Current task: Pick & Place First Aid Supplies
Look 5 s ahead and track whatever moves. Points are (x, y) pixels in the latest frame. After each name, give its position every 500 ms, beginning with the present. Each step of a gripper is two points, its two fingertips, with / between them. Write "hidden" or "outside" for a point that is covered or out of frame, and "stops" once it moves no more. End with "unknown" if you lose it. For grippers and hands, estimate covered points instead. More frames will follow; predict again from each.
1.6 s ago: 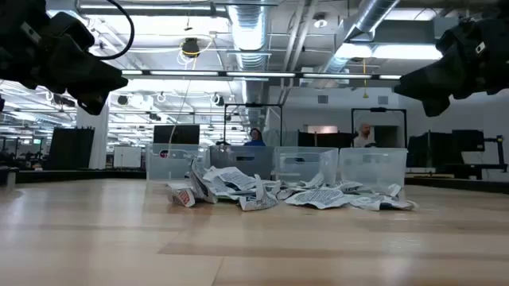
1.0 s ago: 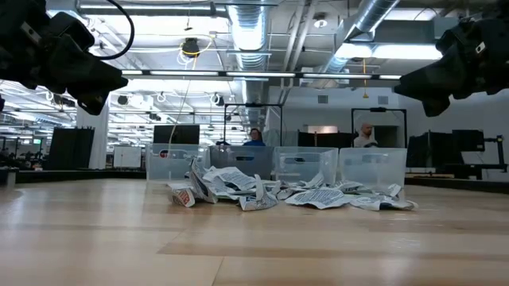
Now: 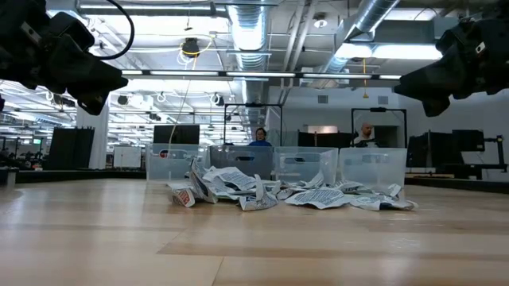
robot's left gripper: (127, 83)/(121, 76) (127, 83)/(121, 76) (132, 53)/(126, 44) (137, 51)/(133, 43) (129, 27)/(130, 19) (153, 14)/(155, 8) (171, 2)/outside (169, 33)/(169, 32) (174, 45)/(174, 45) (171, 61)/(171, 58) (176, 70)/(176, 67)
robot's right gripper: (399, 83)/(394, 91) (399, 83)/(394, 91) (399, 83)/(394, 91) (398, 84)/(394, 91) (397, 32)/(392, 44) outside/(398, 12) (348, 26)/(349, 33) (342, 80)/(342, 83) (357, 122)/(357, 125) (372, 158)/(371, 161) (378, 172)/(377, 173)

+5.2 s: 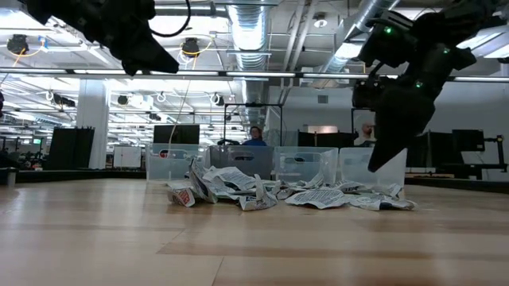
small white first aid packet: (366, 189) (366, 189) (365, 188) (359, 165) (342, 96) (329, 50) (344, 85) (366, 119) (367, 125) (374, 172) (375, 184)
robot's right gripper: (369, 169)/(369, 170) (367, 192)/(367, 192) (369, 197)/(369, 197) (358, 162)/(358, 162) (334, 89)/(334, 89) (327, 45)/(327, 45) (348, 93)/(348, 93) (370, 118)/(370, 118) (368, 118)/(372, 119) (354, 109)/(357, 112) (358, 88)/(355, 94)

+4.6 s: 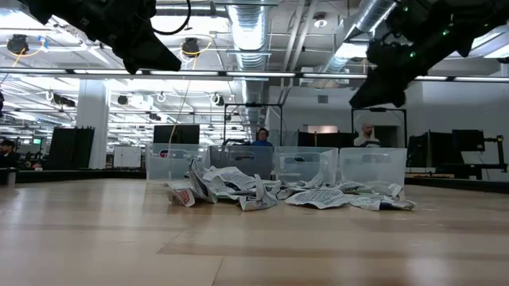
crumpled white printed packet: (387, 191) (387, 191) (387, 191) (387, 191) (391, 192) (392, 191) (395, 191) (393, 188) (386, 187) (334, 135) (313, 137)
robot's right gripper: (348, 102)/(350, 106) (363, 94)/(358, 99) (363, 144)/(357, 149) (385, 187)/(378, 189) (395, 212)/(390, 213) (382, 189)/(382, 189) (370, 155)/(370, 155) (394, 200)/(388, 199) (386, 184)/(386, 184) (331, 119)/(331, 119) (311, 104)/(311, 104)

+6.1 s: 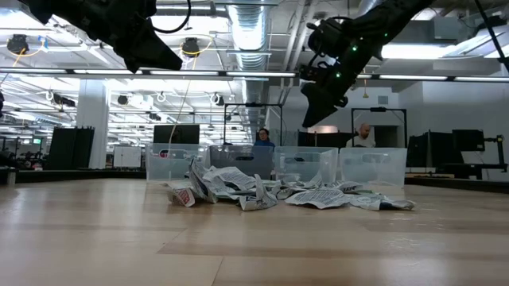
white sachet with dark print: (348, 187) (348, 187) (348, 187) (348, 187) (348, 187) (350, 189) (350, 172) (320, 110) (307, 82) (294, 72) (283, 77)
robot's left gripper: (180, 68)/(181, 64) (182, 64)/(182, 61) (181, 44)/(181, 42) (178, 44)/(176, 42) (177, 45)/(175, 43) (177, 46)/(175, 44) (176, 47)/(175, 44) (176, 47)/(175, 44) (178, 54)/(177, 51) (180, 60)/(179, 58) (180, 65)/(180, 63)
robot's right gripper: (302, 127)/(306, 126) (300, 117)/(298, 120) (319, 114)/(314, 119) (336, 162)/(330, 166) (348, 176)/(341, 176) (351, 194)/(345, 192) (348, 167)/(348, 167) (315, 101)/(315, 101) (298, 56)/(298, 56) (293, 62)/(293, 62) (280, 67)/(280, 67)

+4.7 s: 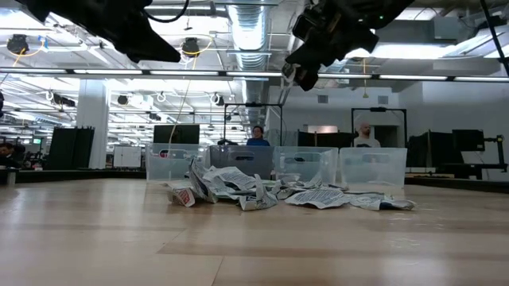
white sachet with dark print: (289, 72) (282, 83) (285, 115) (291, 159) (293, 177) stops
thin wrapped bandage: (339, 188) (339, 188) (339, 188) (339, 188) (339, 188) (339, 188) (339, 188) (339, 188) (338, 183) (337, 178) (311, 149)
robot's left gripper: (180, 61)/(179, 58) (180, 69)/(180, 68) (181, 69)/(182, 68) (181, 68)/(183, 66) (184, 68)/(184, 66) (181, 73)/(181, 70) stops
robot's right gripper: (285, 62)/(285, 62) (278, 74)/(278, 74) (282, 121)/(283, 121) (288, 136)/(290, 135) (281, 135)/(280, 133) (312, 147)/(305, 146) (350, 163)/(340, 163) (348, 177)/(336, 176) (347, 182)/(340, 181) (346, 181)/(346, 181) (315, 143)/(315, 143)

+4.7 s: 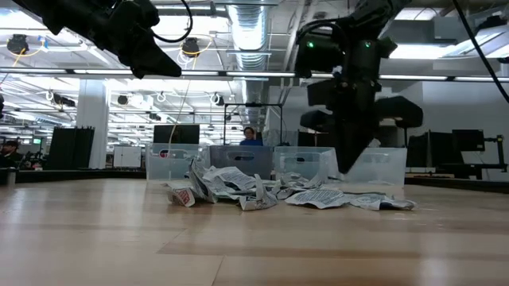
thin wrapped bandage: (337, 176) (294, 131) (259, 99) (243, 123) hidden hidden hidden hidden hidden hidden hidden
flat white wrapped bandage: (355, 192) (355, 192) (355, 192) (355, 192) (355, 192) (355, 192) (355, 192) (355, 192) (355, 192) (356, 189) (330, 146)
robot's right gripper: (342, 170)/(341, 170) (298, 124)/(298, 124) (262, 95)/(262, 95) (244, 120)/(244, 120) (250, 84)/(250, 84) (304, 93)/(304, 93) (337, 153)/(336, 153) (349, 186)/(341, 187) (350, 211)/(343, 211) (352, 203)/(352, 203) (319, 132)/(319, 132)

